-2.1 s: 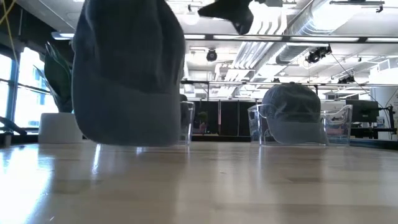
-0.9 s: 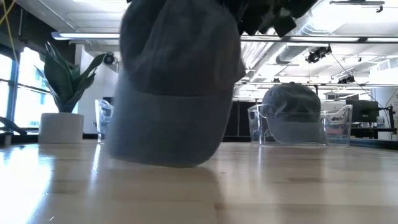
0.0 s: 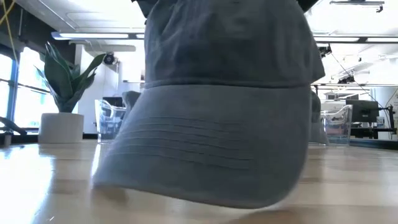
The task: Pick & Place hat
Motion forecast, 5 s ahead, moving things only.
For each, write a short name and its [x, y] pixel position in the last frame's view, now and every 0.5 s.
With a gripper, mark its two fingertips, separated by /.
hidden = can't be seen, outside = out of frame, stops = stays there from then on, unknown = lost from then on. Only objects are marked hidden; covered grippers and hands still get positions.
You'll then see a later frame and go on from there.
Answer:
gray baseball cap: [221, 100] [196, 108] [205, 100] [202, 90] [190, 93] [211, 82] [250, 91] [291, 84] [284, 81] [279, 90] [311, 70]
robot's left gripper: outside [184, 31]/outside [160, 8]/outside outside outside outside [229, 6]/outside outside outside [237, 13]/[237, 13] [227, 8]/[227, 8]
robot's right gripper: outside outside outside outside outside outside [308, 19]/[307, 20] [338, 10]/[337, 11] outside/[320, 12] outside/[292, 30] outside

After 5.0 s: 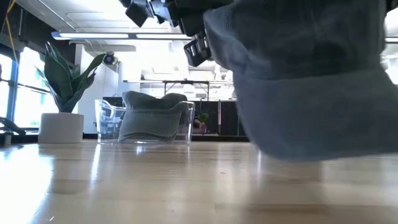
gray baseball cap: [311, 70] [316, 70] [317, 65] [306, 43] [296, 20] [292, 4] [295, 1] hidden [326, 9] [323, 14] [312, 14]
robot's left gripper: [227, 8]/[227, 8] outside outside outside outside outside outside outside outside outside outside

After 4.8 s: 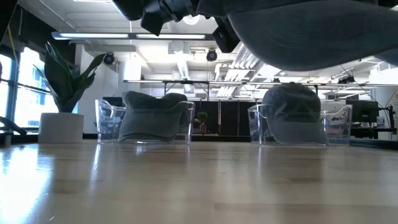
gray baseball cap: [314, 16] [310, 11] [311, 5] [281, 30] [283, 47] [292, 66] [299, 87] [297, 97] [295, 100] [295, 98] [294, 96]
robot's left gripper: outside outside outside outside [265, 13]/[265, 13] [277, 30]/[277, 30] [289, 55]/[289, 55] [281, 68]/[281, 68] [274, 78]/[275, 76] [272, 82]/[275, 76] [275, 75]/[276, 69]
robot's right gripper: outside outside outside outside [286, 37]/[286, 37] [298, 55]/[298, 55] [308, 72]/[308, 72] [307, 85]/[307, 85] [305, 89]/[306, 91] [293, 77]/[294, 83] [289, 69]/[288, 71]

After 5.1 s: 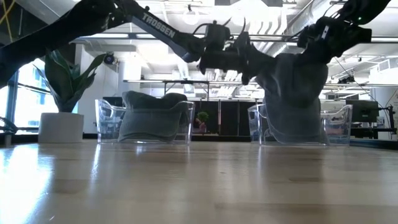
gray baseball cap: [294, 96] [298, 101] [297, 104] [297, 104] [298, 107] [296, 109] [294, 110] [292, 111] [294, 109] [290, 112] [291, 112]
robot's left gripper: [276, 68]/[277, 61] [271, 77]/[273, 70] [265, 69]/[269, 62] [272, 63]/[276, 56] [277, 78]/[282, 70] [272, 72]/[279, 66] [276, 68]/[281, 58] [276, 73]/[282, 66] [278, 84]/[285, 77] [272, 87]/[279, 82] [277, 68]/[282, 60]
robot's right gripper: [291, 65]/[290, 68] [296, 69]/[297, 76] [298, 74]/[302, 86] [293, 62]/[299, 72] [310, 72]/[315, 78] [299, 66]/[302, 68] [321, 77]/[321, 80] [299, 84]/[299, 84] [326, 73]/[327, 74] [316, 91]/[316, 91] [318, 74]/[318, 75]

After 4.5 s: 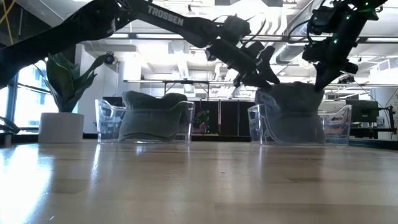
robot's left gripper: [272, 87]/[279, 82] [277, 68]/[282, 60] [264, 54]/[267, 46] [248, 30]/[248, 29] outside outside outside [180, 22]/[180, 22] [143, 40]/[143, 40] [132, 50]/[132, 50] [110, 33]/[110, 33]
robot's right gripper: [316, 91]/[316, 91] [318, 74]/[318, 75] [305, 47]/[305, 47] [278, 1]/[278, 1] outside [335, 6]/[335, 6] [323, 43]/[323, 43] [318, 57]/[318, 57] [317, 69]/[317, 69] stops

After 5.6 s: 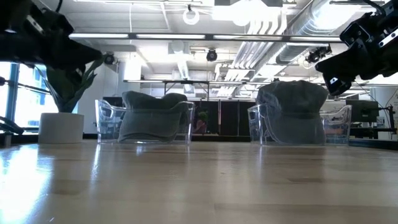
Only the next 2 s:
robot's right gripper: [317, 69]/[317, 69] [317, 69]/[317, 70] [317, 69]/[317, 70] [321, 47]/[320, 48] [324, 48]/[323, 48]

